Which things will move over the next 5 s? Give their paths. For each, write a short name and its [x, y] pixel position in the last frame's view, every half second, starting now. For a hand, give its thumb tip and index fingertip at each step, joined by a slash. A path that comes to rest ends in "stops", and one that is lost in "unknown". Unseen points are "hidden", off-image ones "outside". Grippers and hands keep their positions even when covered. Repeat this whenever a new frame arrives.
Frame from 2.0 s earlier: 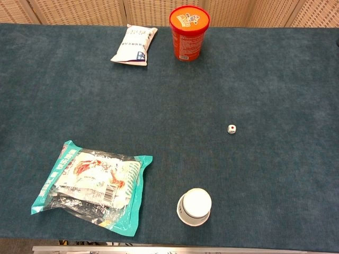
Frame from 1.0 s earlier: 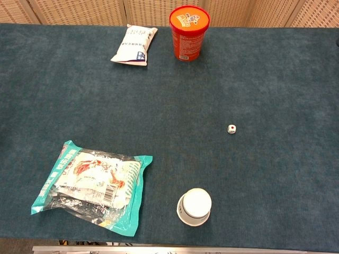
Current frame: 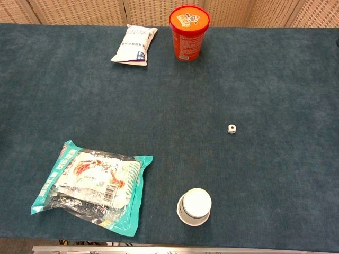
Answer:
five-fingered robot hand: outside outside outside outside outside outside [287, 63]/[257, 56] [249, 79]/[228, 86] [234, 95]/[219, 106] [234, 110]/[221, 121] [236, 115]/[225, 127]

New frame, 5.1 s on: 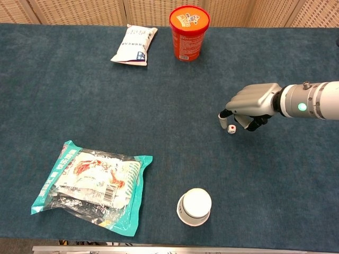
small white die: [231, 129] [233, 129] [239, 129] [244, 130] [244, 130] [244, 130] [243, 131] [242, 133] [239, 136] [236, 139] [233, 142]
five-fingered robot hand: [236, 116]/[225, 128] [240, 117]/[228, 129] [248, 116]/[237, 129] [257, 113]/[247, 127] [259, 109]/[248, 121] [256, 111]/[247, 123] [256, 113]/[246, 126] [255, 116]/[245, 129] [254, 120]/[244, 132] [251, 123]/[241, 137] [248, 126]/[238, 140]

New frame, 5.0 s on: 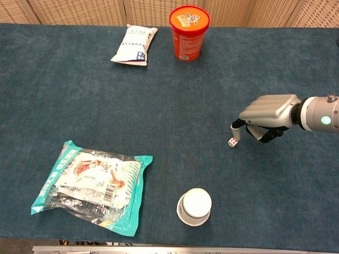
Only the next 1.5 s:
five-fingered robot hand: [248, 126]/[238, 140] [262, 104]/[247, 115] [308, 62]/[284, 63] outside

